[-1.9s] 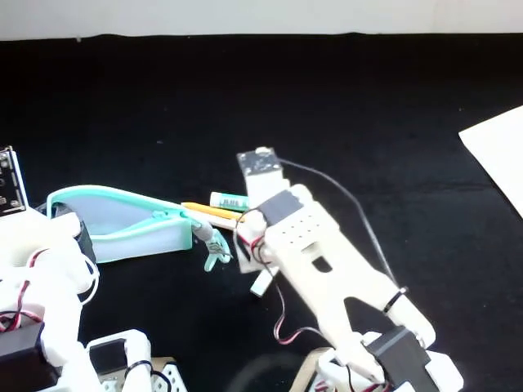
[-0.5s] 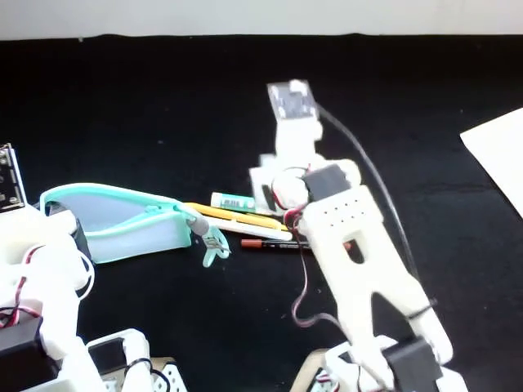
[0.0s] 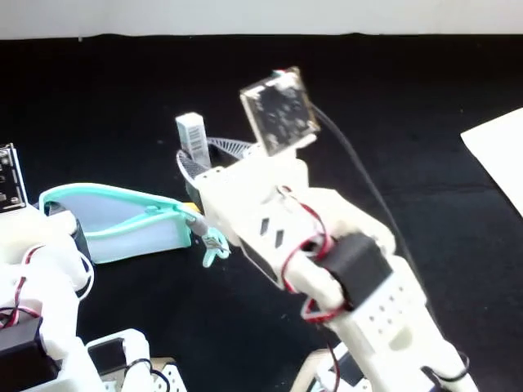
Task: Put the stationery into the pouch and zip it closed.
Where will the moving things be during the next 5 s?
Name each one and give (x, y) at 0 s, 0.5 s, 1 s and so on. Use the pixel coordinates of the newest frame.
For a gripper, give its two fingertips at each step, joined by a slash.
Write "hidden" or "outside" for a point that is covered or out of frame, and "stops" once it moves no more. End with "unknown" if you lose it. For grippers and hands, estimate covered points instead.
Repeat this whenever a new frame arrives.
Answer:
white eraser: (195, 142) (128, 180) (123, 191) (117, 202) hidden hidden hidden hidden hidden hidden hidden
green glue stick: hidden hidden hidden (242, 203) hidden (242, 203) (241, 202) (240, 201) (242, 161) (246, 96) (187, 74)
left gripper: (39, 206)/(49, 204) (47, 205)/(56, 205) (52, 204)/(61, 204) (58, 203)/(67, 204) (56, 204)/(65, 205) (50, 207)/(59, 207) stops
right gripper: (180, 153)/(205, 140) (115, 194)/(141, 172) (106, 201)/(136, 177) (96, 208)/(132, 182) (135, 174)/(183, 145) (231, 142)/(283, 120) (270, 160)/(306, 139) (255, 199)/(268, 175) (249, 179)/(257, 160) (249, 120)/(263, 111) (185, 107)/(210, 94)

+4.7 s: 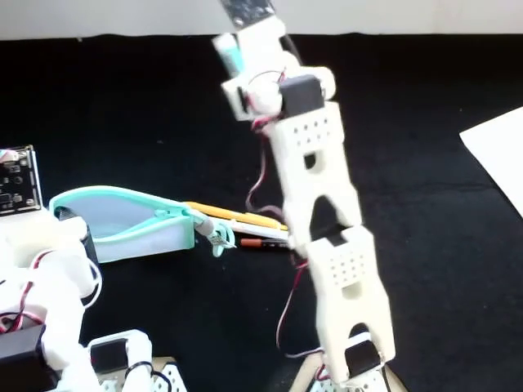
green glue stick: (235, 65) (155, 80) (100, 105) (124, 151) (134, 181) (103, 180) (102, 187) hidden hidden hidden hidden
left gripper: (48, 208)/(57, 208) (48, 208)/(57, 208) (48, 208)/(57, 208) (48, 208)/(57, 208) (48, 208)/(57, 208) (48, 208)/(57, 208) (53, 207)/(63, 207) (61, 201)/(71, 202) (56, 203)/(66, 204) (51, 207)/(60, 207) (51, 207)/(60, 207)
right gripper: (238, 94)/(256, 85) (150, 116)/(179, 101) (93, 145)/(126, 127) (120, 192)/(152, 174) (132, 215)/(162, 196) (102, 208)/(130, 186) (100, 212)/(128, 191) (105, 218)/(138, 191) (156, 156)/(205, 121) (211, 148)/(258, 113) (248, 203)/(274, 171)

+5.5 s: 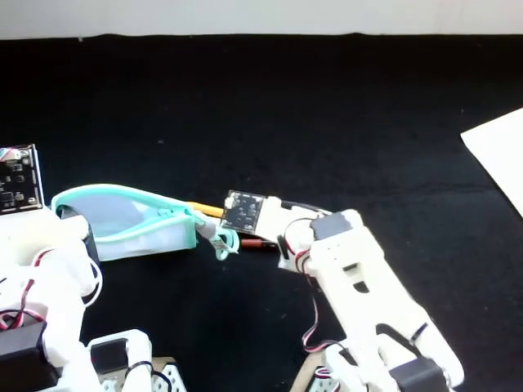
black marker with brown caps: (296, 246) (296, 242) (303, 229) (314, 185) (265, 86) (200, 72) (133, 118) (96, 152) (124, 189) hidden hidden
yellow pen: (235, 216) (236, 215) (237, 208) (236, 201) (236, 201) (236, 201) hidden (236, 201) stops
pale pink pen: (238, 226) (239, 225) (241, 218) (241, 210) (241, 210) (241, 210) hidden (241, 210) stops
right gripper: (284, 258)/(291, 229) (286, 250)/(292, 230) (293, 233)/(296, 220) (303, 186)/(312, 176) (253, 95)/(273, 89) (186, 75)/(211, 73) (122, 122)/(143, 116) (86, 161)/(105, 152) (79, 172)/(110, 149) (145, 111)/(189, 93) (206, 147)/(230, 121)

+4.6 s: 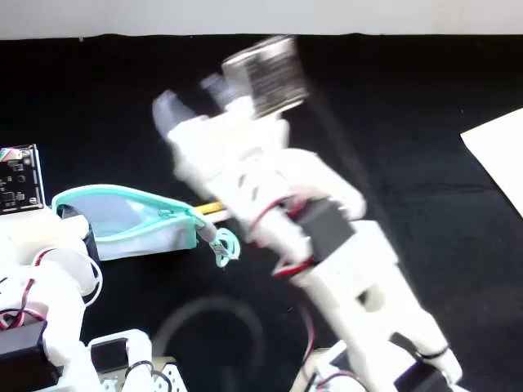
yellow pen: (236, 201) (236, 201) (236, 201) (236, 200) (233, 193) (242, 174) (247, 126) (233, 74) (212, 71) (140, 95) (98, 116)
pale pink pen: (241, 210) (241, 210) (241, 210) (240, 209) (236, 201) (242, 182) (244, 132) (223, 78) (195, 75) (127, 104) (86, 127)
right gripper: (162, 96)/(208, 79) (217, 160)/(236, 131) (257, 212)/(252, 176) (240, 217)/(229, 189) (241, 207)/(234, 184) (247, 186)/(246, 168) (247, 144)/(257, 127) (217, 91)/(243, 73) (175, 85)/(216, 73) (113, 125)/(153, 111) (79, 152)/(113, 134)

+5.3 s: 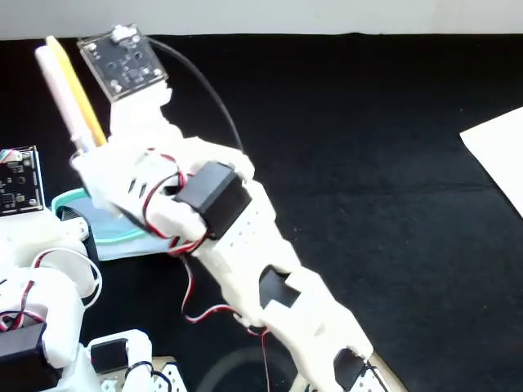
yellow pen: (93, 126) (84, 149) (104, 171) (129, 163) (84, 112) (127, 94) (134, 112) (124, 137) (105, 155) (61, 154) (78, 175)
pale pink pen: (80, 135) (70, 158) (93, 182) (117, 173) (71, 126) (113, 114) (122, 131) (115, 154) (99, 171) (56, 169) (86, 196)
right gripper: (74, 158)/(106, 141) (66, 183)/(98, 163) (88, 200)/(115, 180) (110, 190)/(138, 169) (60, 137)/(94, 112) (103, 134)/(143, 100) (116, 154)/(153, 121) (115, 178)/(146, 147) (104, 195)/(130, 166) (72, 193)/(94, 165) (92, 215)/(113, 187)

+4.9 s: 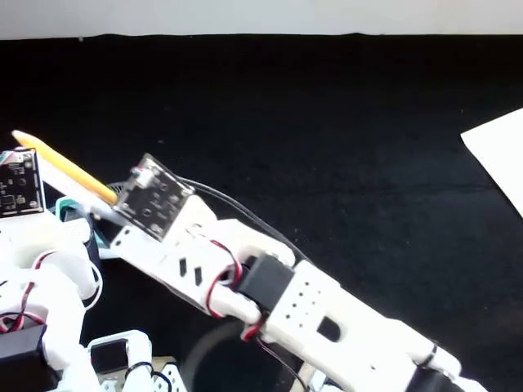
pale pink pen: (74, 190) (136, 221) hidden hidden hidden hidden hidden hidden hidden hidden hidden
right gripper: (88, 212)/(109, 185) (107, 228)/(128, 193) (118, 213)/(138, 174) (176, 213)/(199, 179) (246, 218)/(273, 190) (250, 257)/(275, 231) (243, 260)/(268, 235) (238, 257)/(264, 232) (226, 267)/(250, 239) (214, 258)/(231, 239) (209, 244)/(218, 233)

